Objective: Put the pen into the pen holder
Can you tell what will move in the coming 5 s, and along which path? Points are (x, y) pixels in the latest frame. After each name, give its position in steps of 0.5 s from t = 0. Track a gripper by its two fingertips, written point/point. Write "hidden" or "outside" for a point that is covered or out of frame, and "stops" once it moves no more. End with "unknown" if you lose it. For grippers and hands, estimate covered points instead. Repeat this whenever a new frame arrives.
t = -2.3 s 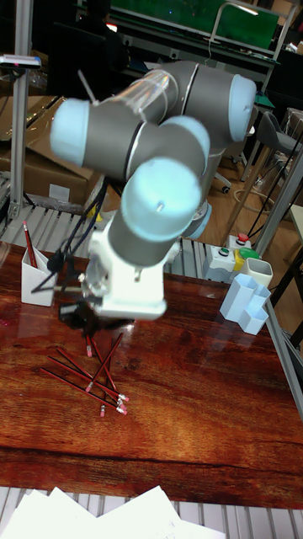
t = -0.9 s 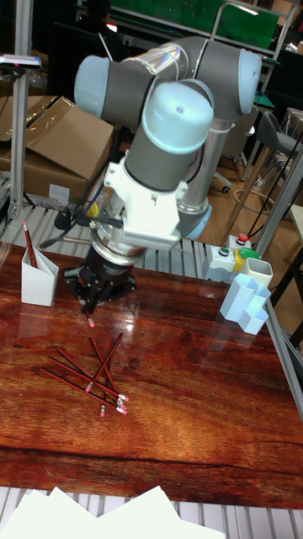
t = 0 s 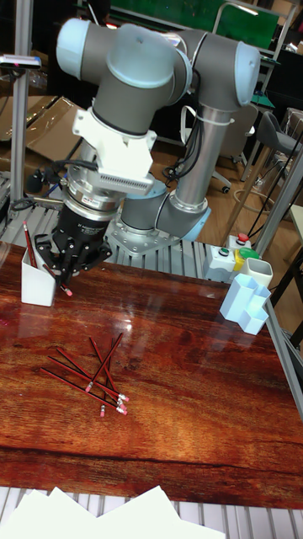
red pencil with pink eraser: (57, 280) (59, 276) (61, 273) (61, 266) (57, 255) (59, 253) (62, 251) (60, 248) (57, 244) (54, 240) (49, 235)
black two-finger gripper: (58, 285)/(64, 286) (60, 280)/(67, 281) (63, 275)/(69, 277) (62, 266)/(68, 267) (58, 253)/(64, 254) (60, 251)/(67, 251) (62, 248)/(69, 249) (59, 245)/(66, 246) (56, 242)/(63, 242) (52, 239)/(59, 239) (47, 231)/(54, 232)

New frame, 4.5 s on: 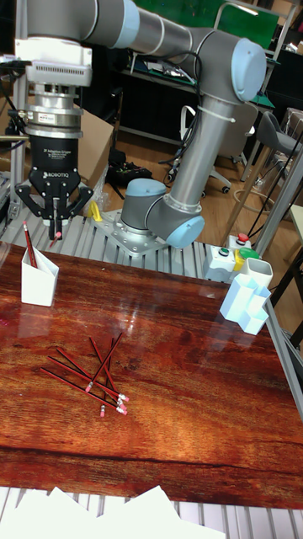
red pencil with pink eraser: (54, 240) (49, 235) (44, 231) (41, 238) (39, 244) (37, 249) (35, 251) (46, 261) (76, 283) (106, 304) (112, 309)
black two-finger gripper: (52, 239)/(59, 239) (47, 231)/(54, 232) (43, 226)/(50, 227) (40, 232)/(47, 232) (37, 238)/(44, 238) (34, 242)/(41, 242) (31, 245)/(39, 245) (29, 246)/(38, 246) (27, 244)/(42, 244) (25, 242)/(45, 242) (52, 248)/(71, 249)

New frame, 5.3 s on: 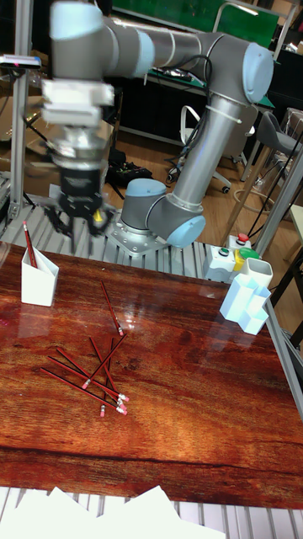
black two-finger gripper: (73, 253)/(90, 254) (74, 263)/(93, 263) (75, 272)/(97, 272) (79, 271)/(100, 271) (85, 280)/(106, 279) (91, 288)/(112, 287) (96, 294)/(116, 294) (102, 303)/(120, 303) (108, 312)/(124, 312) (112, 313)/(127, 314) (114, 314)/(127, 314)

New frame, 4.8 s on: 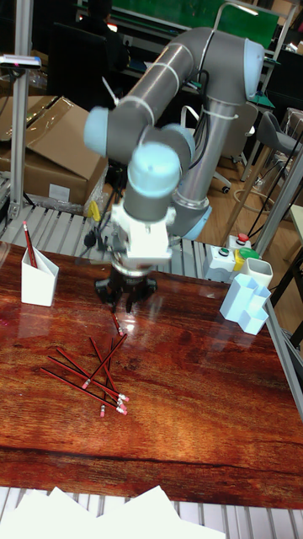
red pencil with pink eraser: (112, 308) (114, 308) (114, 308) (112, 305) (109, 300) (91, 279) (88, 271) (106, 281) (105, 286) (104, 291) (103, 292)
black two-finger gripper: (114, 312)/(128, 312) (115, 317)/(125, 318) (114, 317)/(125, 318) (112, 313)/(121, 314) (109, 307)/(115, 307) (94, 288)/(99, 289) (91, 280)/(97, 281) (107, 289)/(113, 290) (106, 294)/(113, 295) (106, 299)/(112, 300) (105, 299)/(111, 300)

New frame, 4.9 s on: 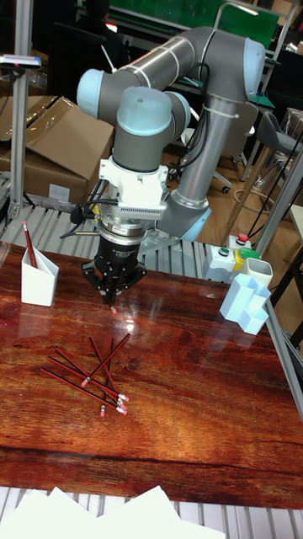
red pencil with pink eraser: (104, 296) (98, 278) (93, 261) (81, 246) (62, 235) (54, 223) (56, 220) (65, 225) (75, 231) (82, 237) (76, 243)
black two-finger gripper: (106, 303)/(112, 304) (102, 284)/(108, 284) (98, 264)/(104, 263) (87, 248)/(93, 247) (65, 238)/(71, 238) (58, 224)/(65, 224) (60, 219)/(67, 219) (68, 223)/(76, 222) (78, 228)/(85, 227) (84, 233)/(92, 232) (78, 239)/(85, 238)

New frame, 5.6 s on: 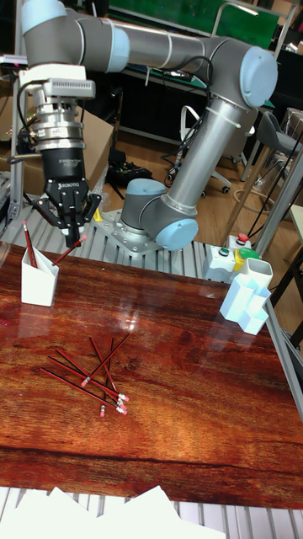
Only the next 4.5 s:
red pencil with pink eraser: (70, 251) (61, 247) (57, 244) (57, 243) (55, 246) (53, 249) (51, 251) (50, 253) (49, 255) (48, 256)
black two-finger gripper: (71, 247)/(78, 245) (61, 245)/(68, 244) (56, 242)/(63, 242) (57, 240)/(63, 240) (54, 243)/(61, 242) (51, 246)/(58, 245) (49, 248)/(56, 248) (47, 250)/(55, 249) (46, 252)/(53, 251) (45, 253)/(52, 252)

